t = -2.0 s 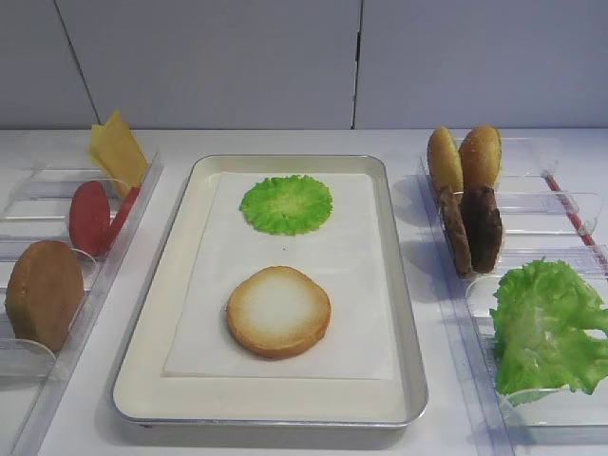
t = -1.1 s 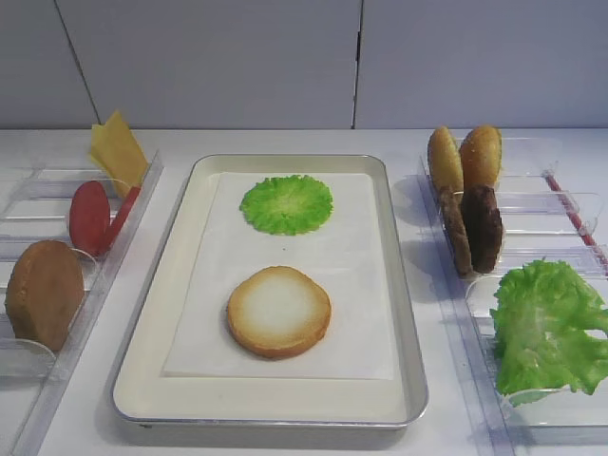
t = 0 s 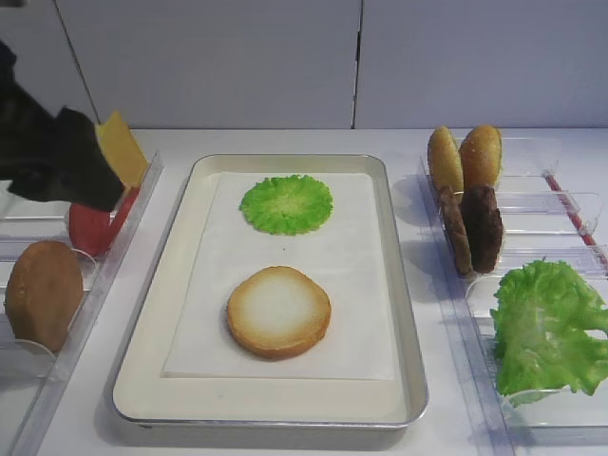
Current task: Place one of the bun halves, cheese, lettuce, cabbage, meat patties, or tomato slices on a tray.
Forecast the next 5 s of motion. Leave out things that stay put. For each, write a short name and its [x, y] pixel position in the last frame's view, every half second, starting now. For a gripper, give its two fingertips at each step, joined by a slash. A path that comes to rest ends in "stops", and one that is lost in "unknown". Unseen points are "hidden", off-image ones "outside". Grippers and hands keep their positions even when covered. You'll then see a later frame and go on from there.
red tomato slice: [120, 218] [120, 218] [120, 218] [120, 218] [120, 218] [120, 218] [119, 218] [135, 206] [154, 193] [194, 240] [243, 249]
robot's left gripper: [45, 173]/[104, 193] [100, 180]/[157, 201] [110, 183]/[162, 205] [112, 197]/[161, 220] [111, 203]/[160, 225] [116, 205]/[152, 221] [127, 209]/[139, 215] [127, 207]/[134, 211] [150, 172]/[159, 175] [170, 226]/[179, 227] [214, 207]/[220, 204]

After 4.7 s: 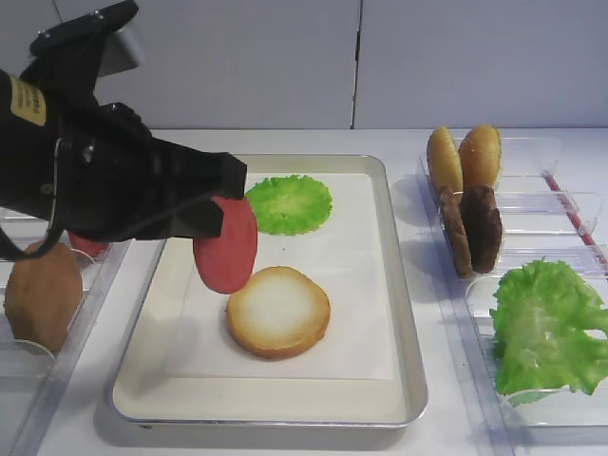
red tomato slice: [225, 242] [258, 254] [282, 267] [282, 284] [282, 288] [280, 292] [277, 295] [276, 298] [275, 301] stops
robot's left gripper: [209, 226]/[217, 226] [230, 205]/[235, 201] [258, 259]/[263, 254] [259, 274]/[263, 270] [260, 275]/[264, 270] [261, 278]/[269, 269] [251, 283]/[279, 259] [239, 279]/[271, 262] [236, 244]/[268, 231] [206, 166]/[240, 159] [63, 117]/[109, 128]

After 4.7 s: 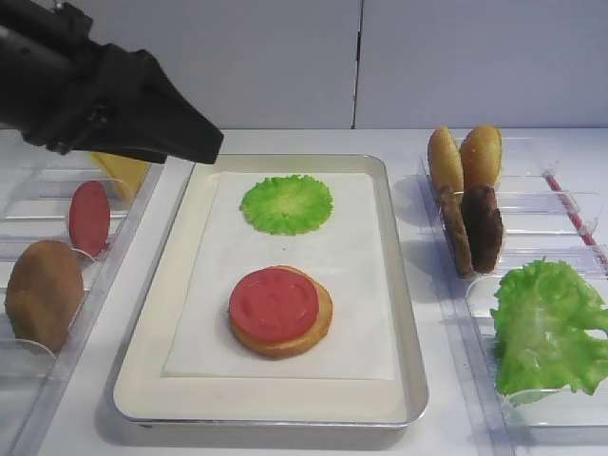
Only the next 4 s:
robot's left gripper: [173, 148]/[210, 147] outside/[25, 115] outside outside stops

